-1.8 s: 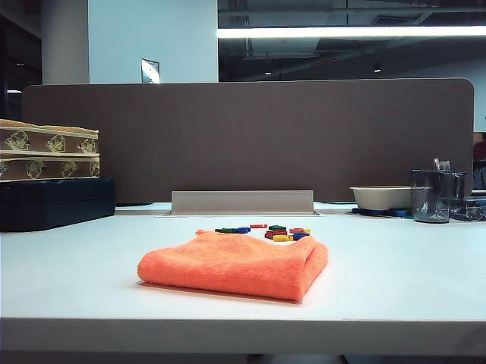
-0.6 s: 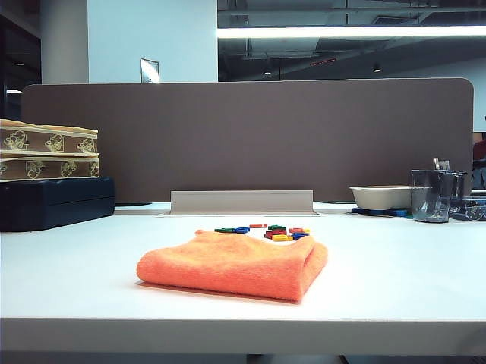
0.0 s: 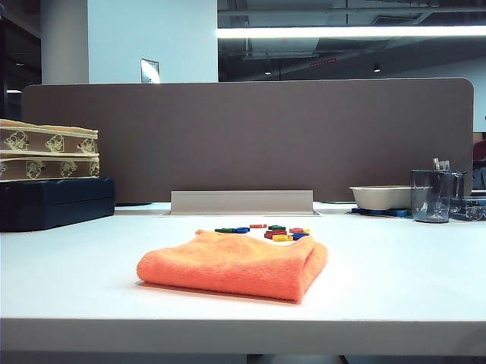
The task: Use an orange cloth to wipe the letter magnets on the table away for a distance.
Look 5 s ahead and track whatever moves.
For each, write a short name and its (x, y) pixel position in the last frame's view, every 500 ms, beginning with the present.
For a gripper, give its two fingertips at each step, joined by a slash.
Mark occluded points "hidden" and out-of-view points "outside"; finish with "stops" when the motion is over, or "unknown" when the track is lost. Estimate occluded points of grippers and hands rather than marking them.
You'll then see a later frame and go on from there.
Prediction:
orange cloth: (237, 266) (237, 266) (237, 266) (237, 266) (237, 267) (239, 264) (240, 265) (240, 265) (240, 262) (245, 254) (290, 231)
robot's left gripper: outside/(8, 19) (120, 119)/(130, 121) (171, 159)/(184, 163) (238, 204)/(258, 212) (228, 254)/(254, 270) (237, 265)/(254, 273) (259, 245)/(270, 249) (249, 247)/(285, 250) (249, 264)/(266, 267) (260, 263)/(262, 263) (313, 190)/(315, 190)

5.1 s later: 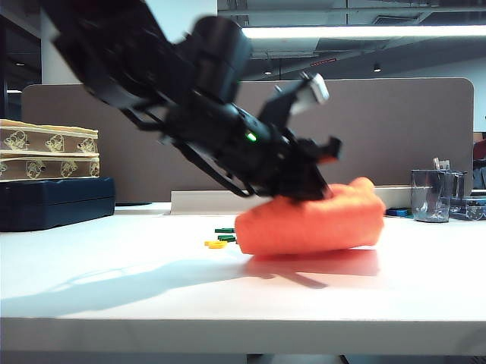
orange cloth: (311, 222) (345, 241) (358, 240) (346, 236) (295, 231) (256, 227) (234, 226) (206, 225) (150, 222) (115, 220) (87, 219)
yellow letter magnet: hidden (283, 238) (283, 238) (276, 238) (236, 234) (207, 234) hidden hidden (138, 237) (128, 236) (122, 236)
green letter magnet: (226, 238) (226, 238) (226, 238) (226, 238) (219, 238) (194, 238) (194, 238) (191, 239) stops
red letter magnet: hidden (244, 240) (244, 240) (244, 240) (233, 240) (210, 240) stops
green letter magnet: (225, 231) (225, 231) (225, 231) (225, 231) (219, 231) (200, 231) hidden hidden hidden hidden hidden
blue letter magnet: hidden (241, 230) (241, 230) (241, 230) (234, 229) (210, 228) hidden hidden hidden hidden hidden
red letter magnet: hidden (275, 234) (275, 234) (271, 233) (235, 233) (202, 232) (183, 231) (160, 231) (106, 231) (68, 231) (38, 231)
orange letter magnet: hidden (258, 226) (258, 226) (258, 226) hidden hidden hidden hidden (203, 221) stops
robot's left gripper: (329, 197)/(331, 196) (367, 235)/(369, 235) (389, 242)/(391, 242) (361, 237)/(363, 237) (312, 233)/(314, 233) (276, 231)/(277, 231) (246, 234)/(248, 234) (228, 234)/(230, 234) (169, 230)/(171, 231) (131, 229)/(132, 229) (101, 228)/(102, 229)

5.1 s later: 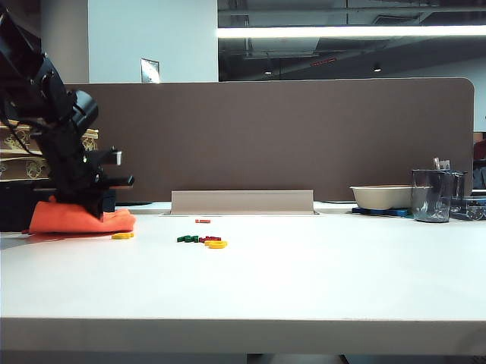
orange cloth: (81, 218) (153, 186) (287, 179) (266, 227) (260, 239) (174, 232) (93, 221) (93, 189) (162, 134) (223, 155) (246, 182)
yellow letter magnet: (216, 244) (216, 244) (216, 244) (216, 244) hidden hidden hidden (32, 237) stops
yellow letter magnet: (122, 236) (122, 236) (122, 236) (122, 236) (122, 236) (122, 236) hidden hidden (42, 234) stops
green letter magnet: (188, 239) (188, 239) (188, 239) (188, 239) (188, 239) hidden hidden hidden (58, 233) stops
red letter magnet: (210, 240) (210, 240) (210, 240) (210, 240) hidden hidden hidden hidden (90, 230) stops
robot's left gripper: (101, 225)/(102, 225) (174, 163)/(176, 163) (304, 144)/(306, 143) (296, 221)/(298, 221) (279, 258)/(281, 257) (201, 245)/(203, 244) (105, 223)/(107, 222) (121, 154)/(123, 154) (183, 80)/(184, 79) (237, 122)/(238, 121) (261, 145)/(262, 144)

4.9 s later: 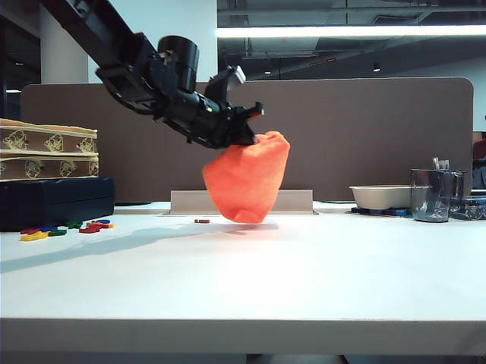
orange cloth: (248, 177) (242, 203) (212, 212) (159, 214) (132, 209) (135, 146) (150, 96) (119, 46) (82, 54) (82, 133) (122, 178)
orange letter magnet: (203, 221) hidden hidden hidden hidden (102, 223) (102, 223) (102, 223) (102, 223) hidden hidden
robot's left gripper: (259, 142)/(260, 142) (260, 189)/(261, 189) (230, 204)/(232, 204) (172, 214)/(173, 214) (146, 199)/(148, 199) (150, 121)/(151, 121) (166, 62)/(167, 61) outside (108, 5)/(109, 4) (111, 93)/(112, 92) (173, 134)/(175, 134)

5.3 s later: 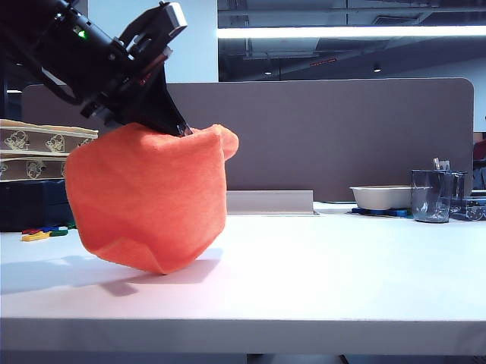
orange cloth: (148, 196) (147, 241) (147, 256) stops
robot's left gripper: (191, 142)/(193, 141) (189, 154)/(197, 150) (163, 90)/(172, 87) (115, 31)/(125, 27) outside outside outside outside outside outside outside

